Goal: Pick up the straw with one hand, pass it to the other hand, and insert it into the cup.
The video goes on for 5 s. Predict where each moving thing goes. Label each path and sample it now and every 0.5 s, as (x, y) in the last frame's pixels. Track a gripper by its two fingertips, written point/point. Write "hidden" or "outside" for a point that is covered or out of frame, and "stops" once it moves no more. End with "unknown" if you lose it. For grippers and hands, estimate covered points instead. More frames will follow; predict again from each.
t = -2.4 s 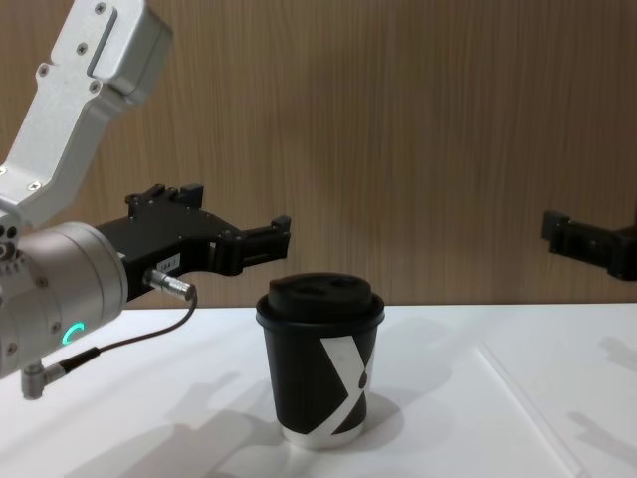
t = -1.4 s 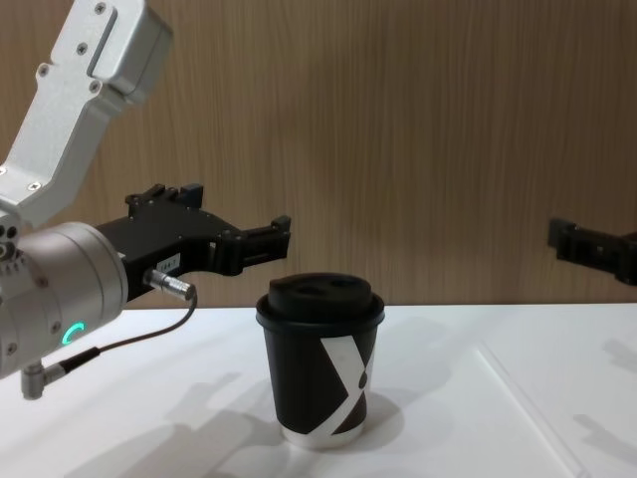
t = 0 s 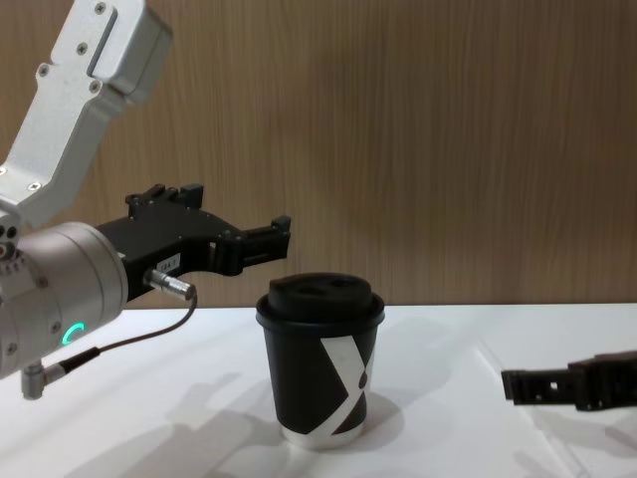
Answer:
white straw: (533, 411) (533, 411) (533, 411) (533, 411) (530, 410) (514, 409) (507, 380) (517, 290) (522, 178) (509, 76) (495, 30)
right gripper: (509, 384)/(635, 403) (521, 418)/(635, 448) (526, 431)/(635, 466) (539, 436)/(631, 471) (553, 445)/(598, 467) (558, 447)/(577, 459) (563, 417)/(570, 422) (568, 331)/(576, 335) (569, 230)/(577, 233) (555, 142)/(560, 142) (524, 74)/(522, 68)

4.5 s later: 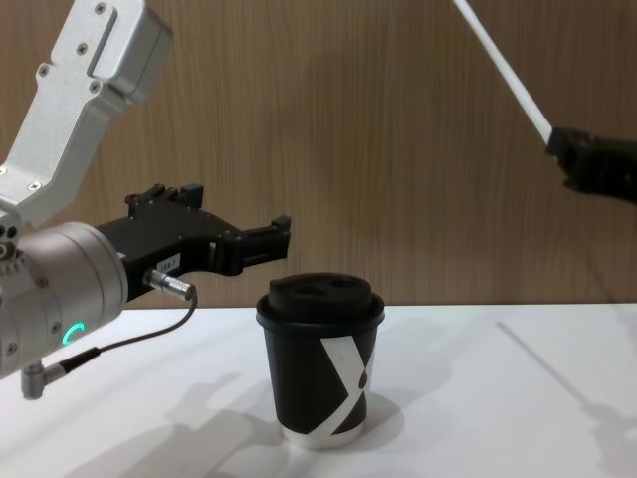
white straw: (509, 76) (495, 30) (437, 15) (387, 9) (368, 8) (364, 8) stops
left gripper: (197, 194)/(284, 227) (197, 194)/(284, 227) (197, 194)/(284, 227) (197, 194)/(284, 227) (197, 185)/(285, 214) (190, 142)/(278, 158) (170, 118)/(252, 123) (170, 96)/(240, 93) (188, 61)/(244, 55) (211, 26)/(258, 15) (227, 4)/(272, 1)
right gripper: (555, 142)/(560, 142) (524, 74)/(522, 68) (460, 48)/(458, 39) (408, 38)/(404, 29) (389, 38)/(385, 29) (385, 39)/(381, 30) stops

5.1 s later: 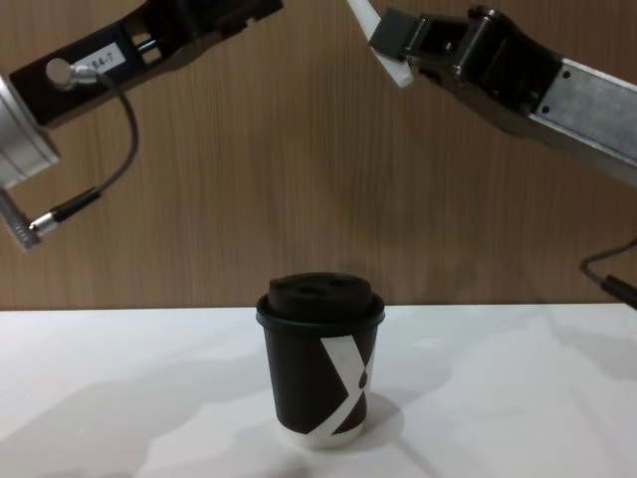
white straw: (362, 8) (362, 8) (362, 8) (362, 8) (362, 8) (361, 8) (357, 8) (343, 9) (321, 16) (300, 41) (290, 79)
left gripper: (229, 0)/(273, 0) (247, 0)/(286, 0) (274, 0)/(317, 0) (286, 0)/(328, 0) (276, 0)/(308, 0) (273, 0)/(288, 0) (274, 0)/(281, 0) (279, 0)/(287, 0) (286, 0)/(294, 0) (293, 4)/(300, 2) (302, 34)/(308, 31)
right gripper: (383, 39)/(379, 30) (383, 39)/(379, 30) (383, 39)/(379, 30) (383, 39)/(379, 30) (383, 39)/(379, 30) (383, 39)/(379, 30) (385, 41)/(373, 25) (391, 49)/(355, 12) (401, 58)/(339, 1) (407, 62)/(334, 0) (407, 62)/(334, 0)

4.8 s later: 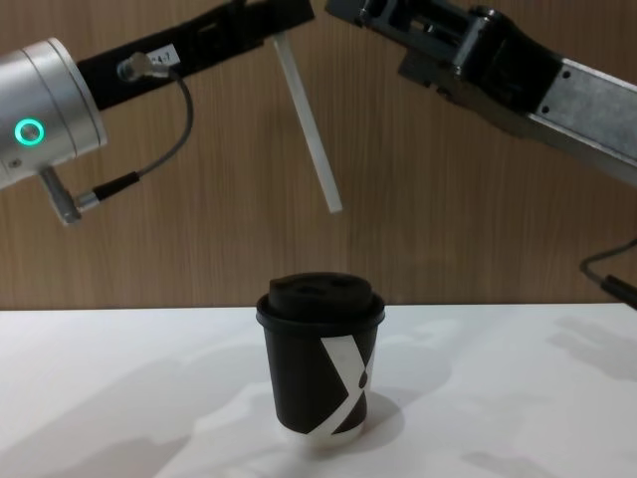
white straw: (290, 66) (291, 100) (296, 109) (300, 117) (301, 123) (303, 127) (308, 122) (314, 122) (317, 129) (310, 136) (316, 141)
left gripper: (299, 10)/(306, 6) (307, 71)/(313, 69) (312, 85)/(318, 83) (317, 97)/(322, 95) (318, 102)/(324, 101) (319, 106)/(325, 105) (324, 100)/(330, 98) (330, 97)/(336, 95) (333, 103)/(339, 101) (328, 110)/(334, 109) (332, 115)/(338, 114)

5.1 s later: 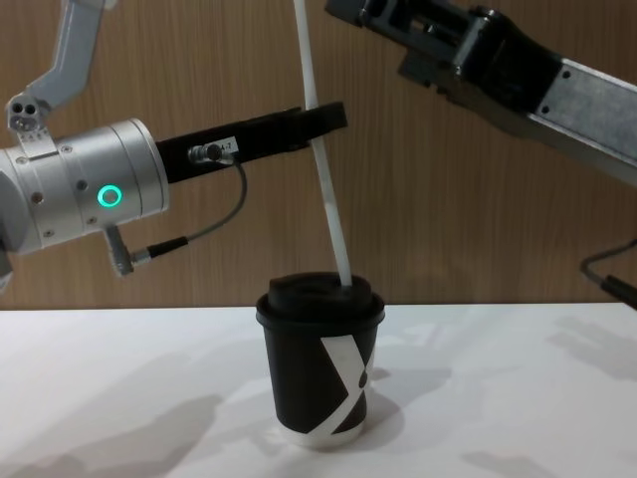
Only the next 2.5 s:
white straw: (317, 141) (327, 148) (341, 174) (354, 228) (355, 259) (355, 259)
left gripper: (333, 116)/(339, 115) (345, 126)/(351, 126) (357, 141)/(368, 141) (360, 152)/(389, 152) (337, 149)/(389, 149) (303, 148)/(368, 149)
right gripper: (407, 62)/(334, 0) (407, 62)/(334, 0) (407, 62)/(334, 0) (407, 62)/(334, 0) (415, 67)/(343, 8) (434, 81)/(363, 26)

